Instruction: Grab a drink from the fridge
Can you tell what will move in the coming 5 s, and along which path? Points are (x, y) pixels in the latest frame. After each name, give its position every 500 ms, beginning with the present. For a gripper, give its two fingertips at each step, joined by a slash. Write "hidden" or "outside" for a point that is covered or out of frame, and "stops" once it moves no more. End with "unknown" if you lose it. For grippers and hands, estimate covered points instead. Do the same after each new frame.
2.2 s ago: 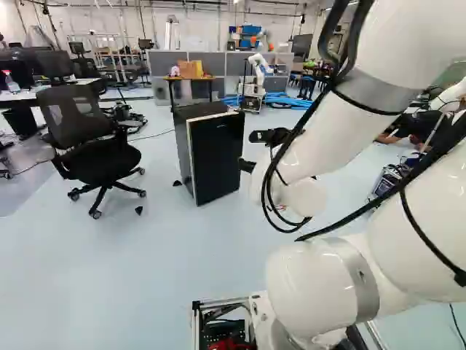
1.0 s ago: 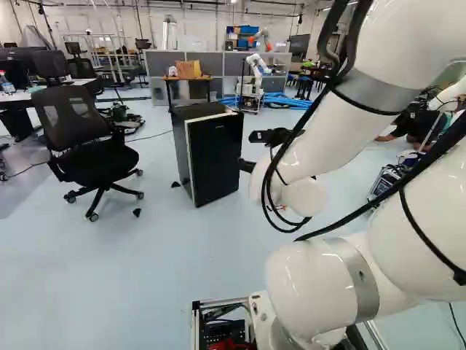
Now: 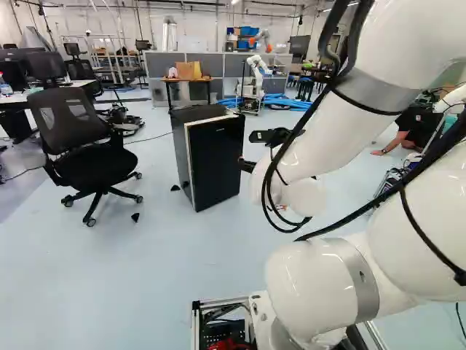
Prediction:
black mini fridge door: (216, 161) (218, 163) (229, 167) (240, 169) (250, 172) (259, 175) (263, 178) (265, 180) (267, 183) (270, 186) (273, 188)

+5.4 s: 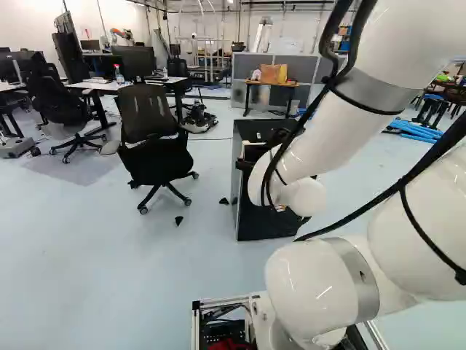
robot's right gripper: (240, 159)/(272, 158) (239, 158)/(271, 158) (238, 157)/(269, 159) (235, 154)/(267, 159) (232, 153)/(264, 160) (229, 155)/(260, 162) (225, 155)/(255, 162) (226, 155)/(254, 163) (229, 156)/(256, 165) (234, 156)/(258, 167) (236, 154)/(260, 166)

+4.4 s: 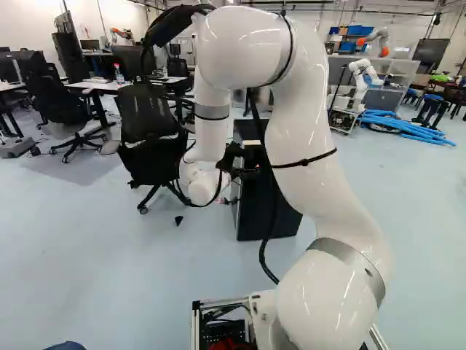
black mini fridge door: (276, 190) (276, 190) (276, 190) (276, 190) (276, 190) (276, 191) (277, 195) (281, 202) (287, 209) (295, 215) (307, 220)
robot's right gripper: (232, 157)/(258, 167) (236, 154)/(260, 166) (237, 152)/(260, 164) (241, 151)/(263, 163) (244, 150)/(266, 163) (248, 151)/(269, 164) (253, 156)/(275, 170) (259, 164)/(283, 180) (269, 174)/(295, 190) (286, 181)/(316, 197) (306, 187)/(337, 208)

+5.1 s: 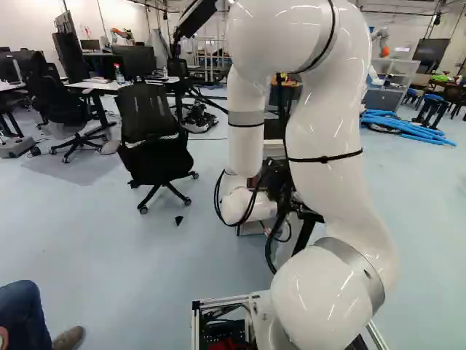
black mini fridge door: (309, 221) (321, 220) (332, 220) (344, 217) (350, 212) stops
robot's right gripper: (310, 188)/(341, 210) (334, 193)/(360, 220) (356, 196)/(374, 228) (372, 199)/(382, 232) (384, 202)/(386, 233) (389, 202)/(388, 232) (380, 197)/(391, 228) (365, 187)/(390, 216) (343, 178)/(377, 201) (317, 175)/(353, 191) (296, 169)/(331, 180)

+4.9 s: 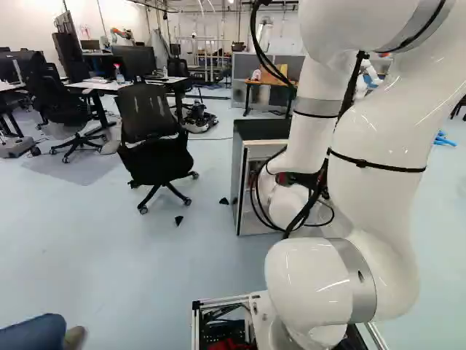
robot's right gripper: (300, 170)/(335, 182) (281, 168)/(313, 175) (265, 168)/(293, 172) (256, 171)/(282, 173) (250, 176)/(275, 177) (251, 180)/(275, 181) (254, 183)/(277, 183) (257, 184)/(279, 185) (260, 182)/(281, 183) stops

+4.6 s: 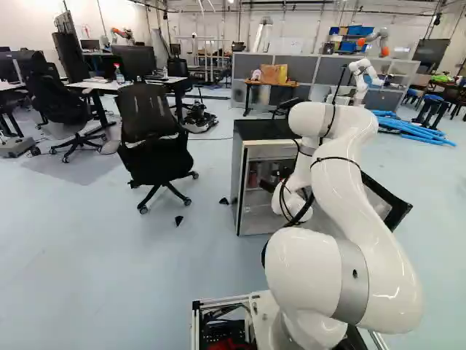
robot's right gripper: (261, 179)/(281, 179) (260, 179)/(280, 179) (258, 181)/(278, 180) (254, 182)/(274, 180) (252, 182)/(270, 179) (249, 181)/(267, 177) (247, 181)/(265, 177) (248, 181)/(263, 177) stops

